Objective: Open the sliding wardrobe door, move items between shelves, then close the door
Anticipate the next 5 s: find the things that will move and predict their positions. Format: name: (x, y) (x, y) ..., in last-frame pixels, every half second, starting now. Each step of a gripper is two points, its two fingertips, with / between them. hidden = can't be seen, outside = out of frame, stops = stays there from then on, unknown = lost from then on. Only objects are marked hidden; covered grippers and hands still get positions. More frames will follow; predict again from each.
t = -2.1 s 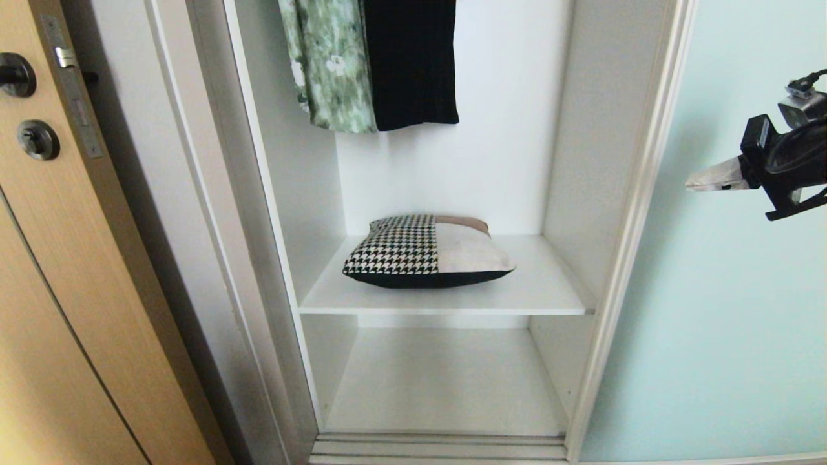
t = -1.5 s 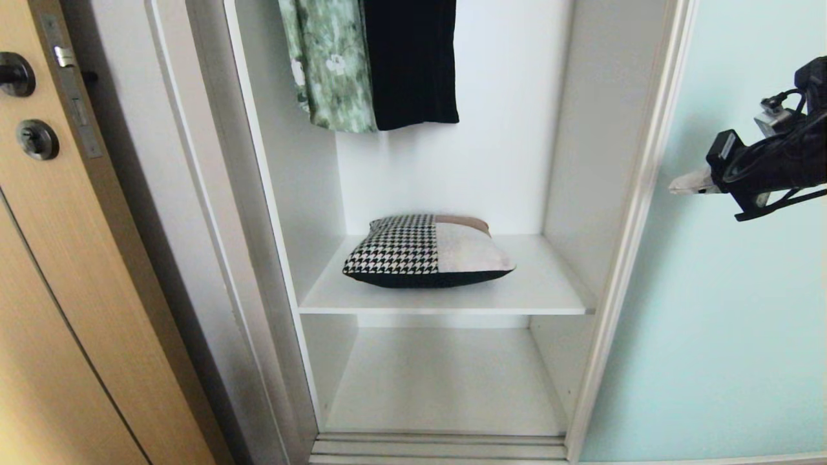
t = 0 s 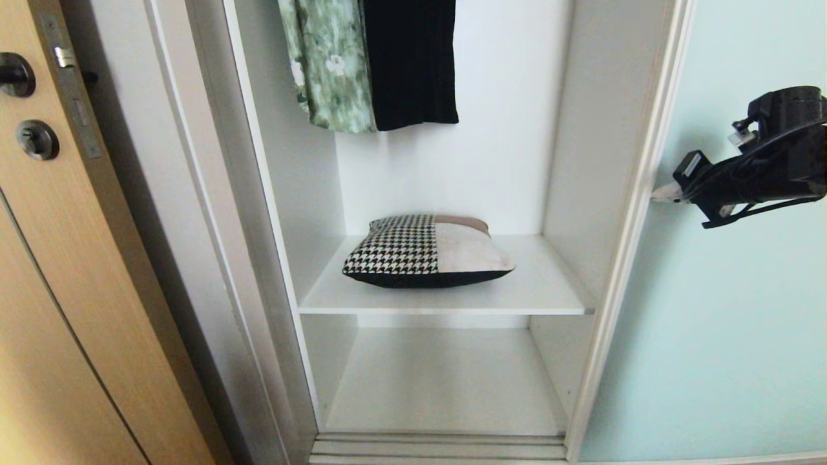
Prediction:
pale blue sliding wardrobe door: (726, 243) (716, 243) (694, 241) (674, 238) (658, 234) (648, 231) stops
robot's right gripper: (656, 190)/(657, 191) (638, 187)/(639, 188) (580, 184)/(581, 185) (538, 192)/(539, 192) (543, 182)/(544, 183) (529, 188)/(530, 189) (499, 196)/(500, 196) (483, 197)/(484, 198) (491, 200)/(492, 201) (487, 206)/(488, 206) (486, 206)/(487, 207)

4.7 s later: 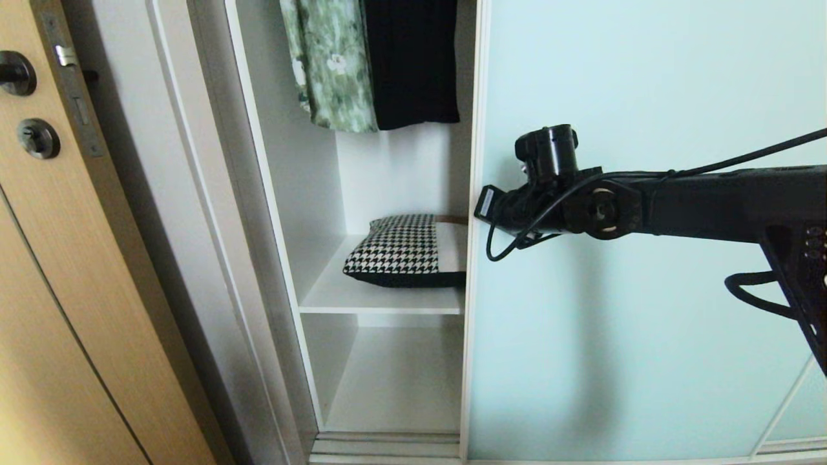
robot's right gripper: (486, 206)/(487, 206) (486, 208)/(487, 208) (466, 216)/(466, 216) (467, 215)/(468, 216) (510, 207)/(510, 208) (501, 203)/(502, 204) (499, 205)/(500, 205) (484, 214)/(484, 214) (454, 223)/(455, 223) (444, 226)/(445, 226) (504, 191)/(505, 192)

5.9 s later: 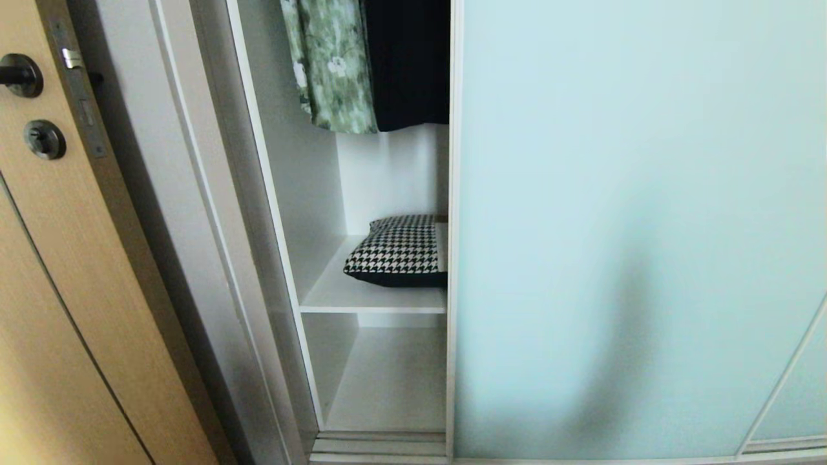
robot's left gripper: outside outside outside outside outside outside (180, 64)/(181, 63) (406, 143)/(406, 143) (459, 187)/(459, 187) (467, 201)/(467, 201) (466, 219)/(467, 219)

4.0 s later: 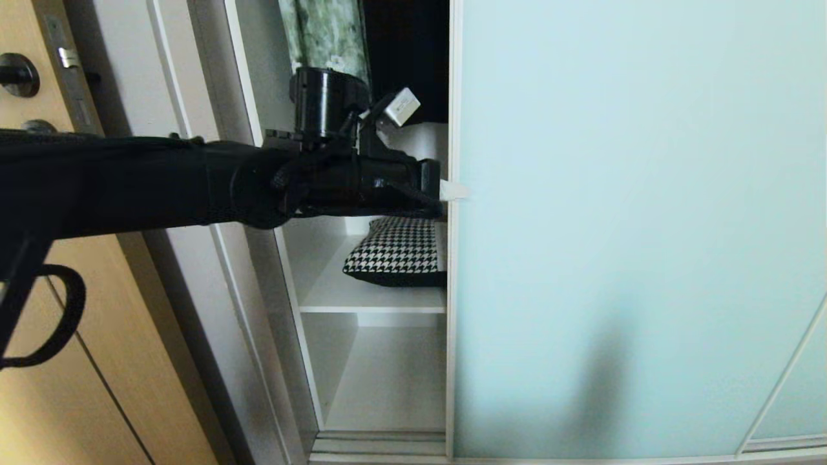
pale blue sliding wardrobe door: (631, 225) (631, 225) (631, 225) (630, 224) (624, 223) (594, 218) (560, 212) (500, 209) (483, 209) (486, 209) (490, 209)
robot's left gripper: (459, 187)/(459, 187) (467, 201)/(467, 201) (466, 219)/(467, 219) (465, 229)/(465, 229) (449, 225)/(449, 225) (411, 207)/(412, 207) (367, 198)/(367, 198) (345, 161)/(345, 161) (300, 156)/(301, 156) (283, 162)/(284, 161) (280, 165)/(280, 164)

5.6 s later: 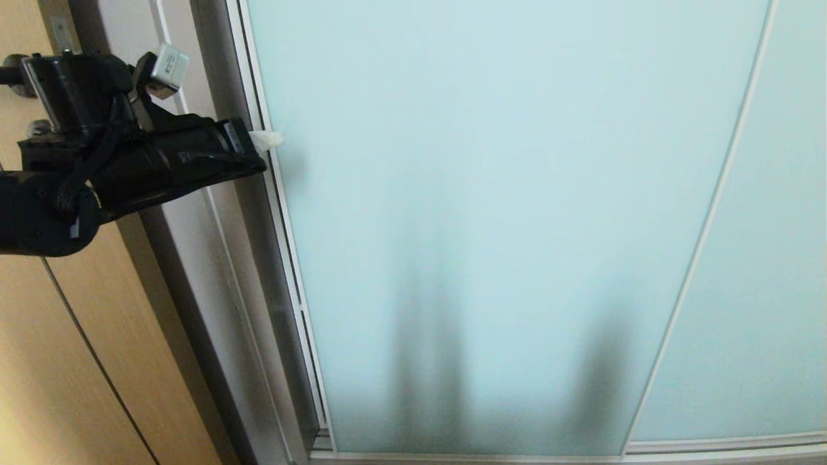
robot's left gripper: (269, 134)/(270, 134) (293, 159)/(293, 159) (309, 178)/(309, 178) (299, 175)/(299, 175) (287, 173)/(288, 173) (278, 171)/(279, 171) (270, 166)/(270, 166) (246, 143)/(246, 143) (186, 161)/(187, 161) (35, 221)/(37, 221) outside

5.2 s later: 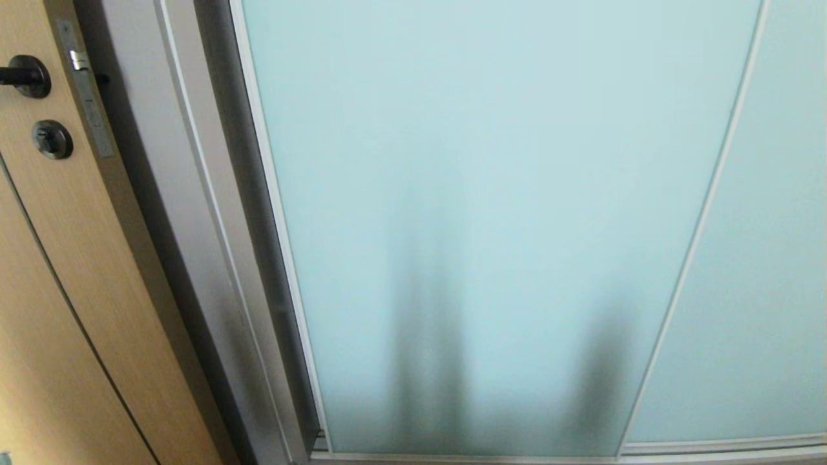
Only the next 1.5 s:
robot's left gripper: outside/(1, 438) outside outside outside

